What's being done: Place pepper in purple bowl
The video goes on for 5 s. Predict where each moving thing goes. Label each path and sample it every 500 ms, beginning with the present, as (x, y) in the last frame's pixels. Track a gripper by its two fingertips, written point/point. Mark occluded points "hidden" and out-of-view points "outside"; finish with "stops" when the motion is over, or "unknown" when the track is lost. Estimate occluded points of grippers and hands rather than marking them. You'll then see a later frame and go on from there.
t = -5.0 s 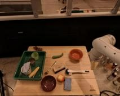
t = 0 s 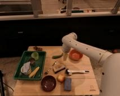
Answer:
robot's right gripper: (64, 60)/(62, 50) (63, 61)/(62, 51) (62, 61)/(61, 51) (62, 61)/(60, 51) (60, 61)/(58, 52) (60, 62)/(57, 54) (59, 60)/(58, 57) (59, 59)/(58, 58) (60, 57)/(59, 55) (59, 55)/(59, 54) (59, 55)/(58, 54)

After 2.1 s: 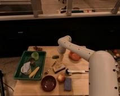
green pepper: (58, 56) (58, 56) (58, 57) (58, 57) (57, 56) (57, 55) (57, 55) (55, 58) (53, 61) (52, 64) (50, 67)
robot's right gripper: (60, 61)/(58, 52) (59, 61)/(57, 54) (58, 59)/(58, 58) (59, 58)/(59, 57) (60, 56)/(59, 55) (59, 55)/(58, 54) (58, 57)/(57, 55) (56, 60)/(55, 58) (53, 63)/(52, 62) (50, 68)/(48, 67) (49, 71)/(47, 70)

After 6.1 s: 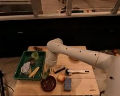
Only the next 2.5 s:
green pepper: (47, 74) (47, 74) (47, 75) (47, 76) (47, 79) (47, 82)
robot's right gripper: (49, 74)/(47, 73) (49, 74)/(47, 74) (49, 75)/(47, 74) (49, 76)/(47, 76) (49, 79)/(47, 78) (51, 82)/(45, 80)

